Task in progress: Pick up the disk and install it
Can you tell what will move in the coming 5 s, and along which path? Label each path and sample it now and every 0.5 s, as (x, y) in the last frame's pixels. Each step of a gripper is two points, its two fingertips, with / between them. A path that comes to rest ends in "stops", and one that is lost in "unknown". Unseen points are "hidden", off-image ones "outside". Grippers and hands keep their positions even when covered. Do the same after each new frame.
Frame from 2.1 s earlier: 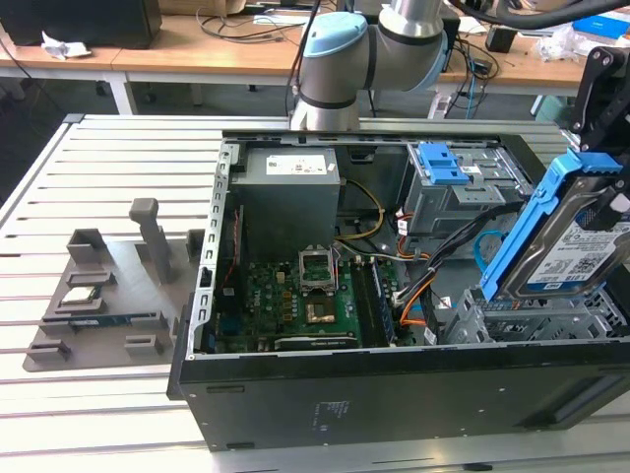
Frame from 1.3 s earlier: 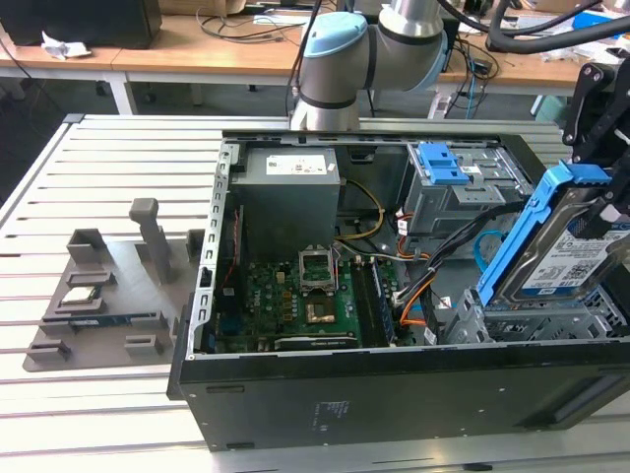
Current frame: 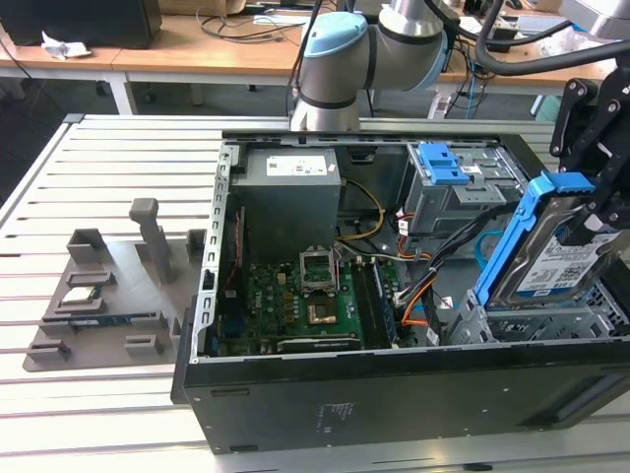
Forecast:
hard disk in blue caddy: (555, 244) (555, 244) (553, 247) (549, 252) (540, 262) (535, 269) (532, 272) (529, 277) (524, 289) (519, 300) (515, 312)
black two-finger gripper: (563, 232)/(570, 241) (563, 231)/(570, 241) (561, 234)/(568, 244) (557, 239)/(564, 249) (549, 251)/(556, 261) (543, 258)/(550, 268) (539, 262)/(546, 272) (537, 265)/(544, 274) (535, 262)/(543, 272) (534, 259)/(541, 269) (532, 256)/(540, 267)

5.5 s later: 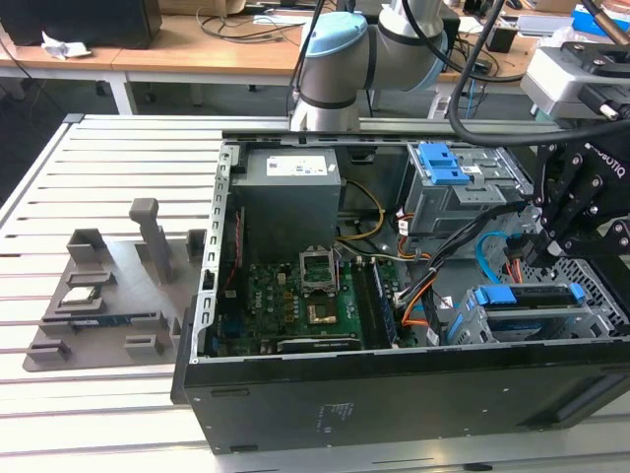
black two-finger gripper: (531, 253)/(538, 264) (531, 253)/(539, 264) (534, 251)/(542, 262) (540, 242)/(548, 252) (546, 234)/(553, 242) (545, 233)/(551, 242) (535, 230)/(542, 239) (532, 229)/(539, 237) (527, 222)/(542, 242) (525, 225)/(541, 246) (524, 233)/(537, 249)

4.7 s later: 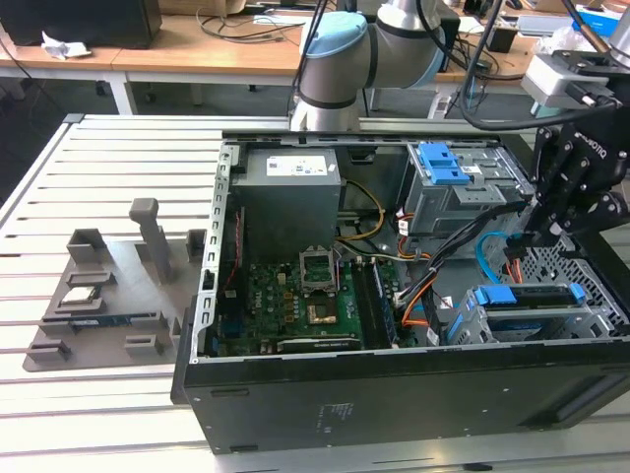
red and orange power cable: (516, 260) (515, 261) (516, 263) (521, 266) (525, 268) (529, 270) (529, 270) (529, 268) (529, 269) (530, 269) (534, 272)
black two-finger gripper: (525, 227)/(540, 247) (523, 237)/(535, 250) (524, 246)/(533, 255) (529, 254)/(538, 263) (535, 263)/(543, 272) (540, 271)/(547, 280) (541, 273)/(548, 282) (540, 274)/(547, 282) (540, 274)/(547, 282) (541, 276)/(548, 284) (545, 283)/(552, 291)

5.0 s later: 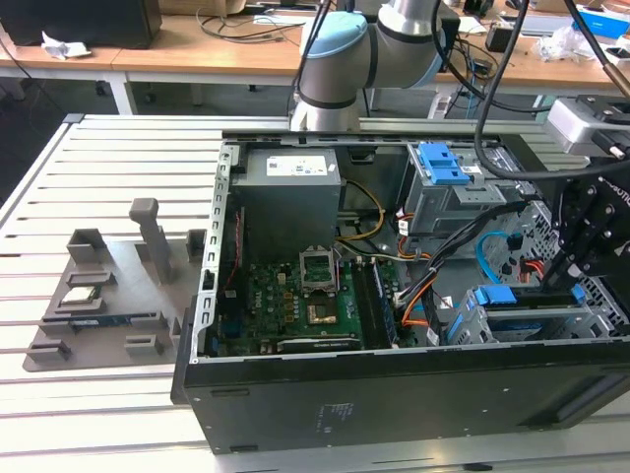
black two-finger gripper: (545, 283)/(552, 291) (545, 284)/(552, 292) (544, 284)/(551, 292) (544, 283)/(551, 291) (544, 285)/(551, 292) (543, 285)/(550, 293) (543, 284)/(550, 293) (547, 277)/(555, 288) (551, 270)/(560, 283) (554, 260)/(566, 276) (558, 250)/(571, 268)

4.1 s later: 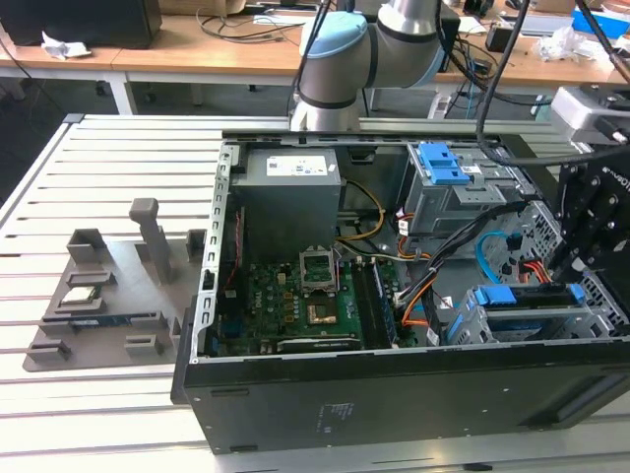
blue SATA cable: (489, 253) (489, 253) (489, 253) (489, 253) (489, 253) (489, 253) (489, 253) (491, 253) (494, 253) (497, 256) (500, 260)
black two-finger gripper: (551, 268)/(561, 282) (555, 258)/(567, 274) (558, 248)/(573, 266) (562, 238)/(578, 259) (560, 230)/(578, 251) (550, 223)/(568, 243) (517, 229)/(532, 249) (505, 235)/(516, 251) (506, 241)/(514, 251) (510, 252)/(518, 262) (514, 262)/(522, 272)

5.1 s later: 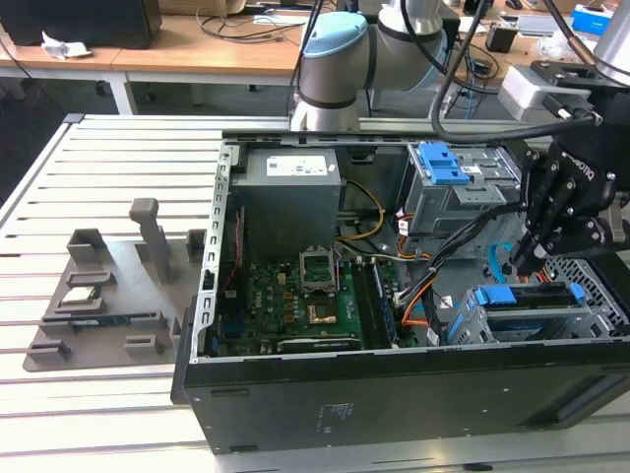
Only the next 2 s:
black two-finger gripper: (515, 264)/(523, 274) (520, 263)/(529, 272) (526, 261)/(535, 271) (532, 260)/(540, 269) (537, 258)/(546, 267)

